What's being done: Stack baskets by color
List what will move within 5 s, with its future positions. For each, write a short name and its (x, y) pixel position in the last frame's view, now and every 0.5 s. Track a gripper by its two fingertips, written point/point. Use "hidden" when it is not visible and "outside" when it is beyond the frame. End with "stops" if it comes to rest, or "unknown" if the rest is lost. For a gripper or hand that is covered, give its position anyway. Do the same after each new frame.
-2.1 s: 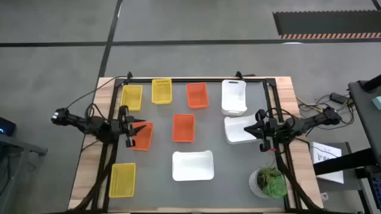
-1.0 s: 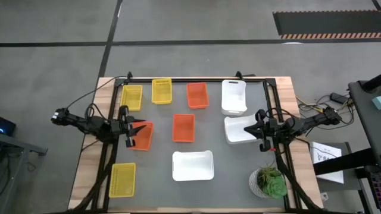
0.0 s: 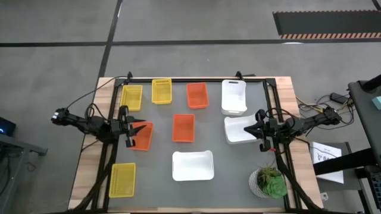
robot's left gripper: (146, 123)/(147, 126) (146, 123)/(147, 126) (146, 123)/(147, 126) (146, 122)/(147, 126) (140, 117)/(140, 120) (143, 119)/(143, 122) (136, 110)/(136, 113) (132, 107)/(133, 110) (135, 109)/(135, 112) (133, 108)/(133, 111) (132, 107)/(132, 110)
robot's right gripper: (242, 131)/(242, 131) (242, 131)/(242, 131) (242, 131)/(242, 131) (242, 131)/(242, 131) (242, 131)/(242, 131) (242, 131)/(242, 131) (244, 126)/(244, 125) (228, 124)/(228, 124) (205, 111)/(205, 111) (195, 96)/(195, 96) (193, 99)/(194, 95)

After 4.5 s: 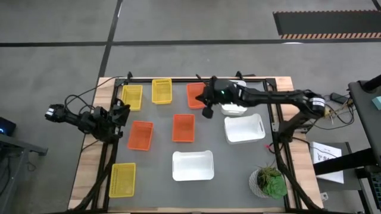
orange plastic basket: (197, 95) (197, 95) (197, 95) (197, 95) (198, 92) (195, 102) (187, 117) (184, 122) (184, 126) stops
robot's left gripper: (133, 108)/(133, 111) (132, 107)/(132, 110) (131, 107)/(132, 110) (131, 106)/(131, 109) (131, 106)/(131, 109) (131, 106)/(131, 109) (131, 106)/(131, 109) (131, 106)/(131, 109) (131, 106)/(131, 109) (134, 108)/(134, 111) (145, 109)/(145, 113)
robot's right gripper: (195, 96)/(195, 96) (193, 99)/(194, 95) (198, 107)/(198, 101) (198, 108)/(198, 105) (198, 103)/(198, 103) (195, 114)/(195, 114) (187, 131)/(187, 131) (184, 134)/(184, 134) (185, 137)/(185, 132) (199, 135)/(199, 134) (214, 120)/(214, 120)

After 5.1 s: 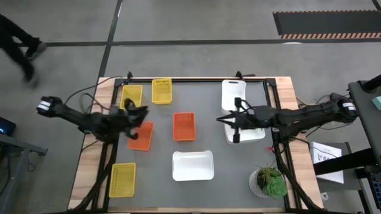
yellow plastic basket: (161, 91) (161, 91) (161, 91) (161, 91) (161, 91) (161, 91) (160, 90) (159, 89) (149, 90) (137, 90) (127, 91)
robot's left gripper: (152, 109)/(153, 112) (168, 106)/(171, 108) (172, 101)/(174, 102) (175, 94)/(178, 95) (169, 93)/(173, 94) (168, 90)/(174, 91) (168, 91)/(172, 92) (169, 91)/(169, 91) (160, 82)/(161, 82) (138, 83)/(138, 83) (133, 90)/(134, 90)
robot's right gripper: (217, 119)/(217, 119) (223, 116)/(223, 116) (232, 116)/(232, 116) (237, 117)/(237, 117) stops

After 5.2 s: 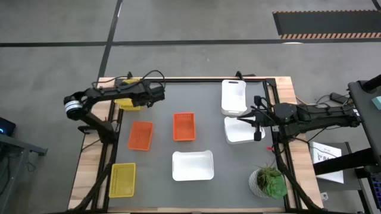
white plastic basket: (193, 166) (193, 166) (193, 166) (193, 166) (193, 166) (193, 166) (193, 166) (193, 166) (193, 166) (196, 163) (199, 152)
robot's left gripper: (136, 92)/(136, 92) (138, 97)/(138, 97) (137, 97)/(140, 99) (161, 103)/(165, 105) (175, 116)/(178, 120) (176, 119)/(179, 123) (176, 121)/(179, 125) (176, 120)/(179, 124) (177, 120)/(179, 124) (177, 120)/(180, 124) (173, 106)/(176, 110)
robot's right gripper: (237, 118)/(237, 118) (237, 118)/(237, 118) (237, 118)/(237, 118) (237, 119)/(237, 119) (236, 118)/(236, 118) (229, 121)/(229, 121) (222, 142)/(219, 135) (217, 159)/(212, 154) (215, 168)/(210, 165) (213, 168)/(213, 168) (214, 167)/(214, 167)

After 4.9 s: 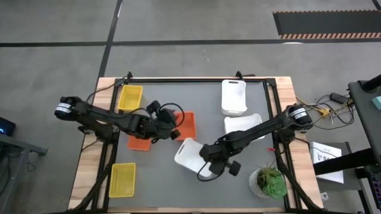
white plastic basket: (197, 158) (205, 132) (227, 93) (235, 87) (235, 91) (235, 93) stops
robot's left gripper: (175, 110)/(178, 114) (171, 102)/(175, 106) (172, 103)/(175, 107) (171, 104)/(175, 108) (171, 104)/(175, 108) (171, 104)/(175, 108) (171, 104)/(175, 108) (172, 104)/(175, 109) (178, 120)/(179, 125) (183, 124)/(185, 129) (168, 151)/(169, 155)
robot's right gripper: (214, 168)/(214, 168) (216, 150)/(216, 150) (224, 105)/(224, 105) (233, 103)/(233, 103) (232, 105)/(232, 105) (232, 107)/(232, 103) (222, 98)/(222, 97) (219, 101)/(219, 100) (220, 109)/(220, 109) (220, 127)/(220, 127) (224, 126)/(224, 126)

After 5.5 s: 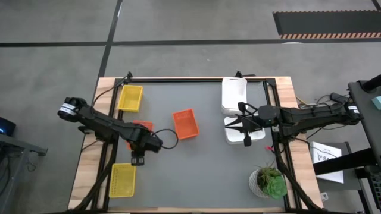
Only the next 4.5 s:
orange plastic basket: (140, 136) (141, 136) (159, 130) (177, 124) (187, 121) (185, 122) stops
robot's left gripper: (139, 148)/(139, 153) (142, 149)/(142, 151) (153, 148)/(153, 148) (182, 136)/(182, 136) (193, 133)/(193, 133) (191, 132)/(191, 132) (189, 131)/(189, 132) (190, 125)/(192, 132) (202, 137)/(202, 144) (198, 134)/(199, 141)
robot's right gripper: (225, 126)/(225, 126) (225, 127)/(225, 127) (226, 127)/(226, 127) (232, 125)/(232, 125) (236, 125)/(236, 125) stops

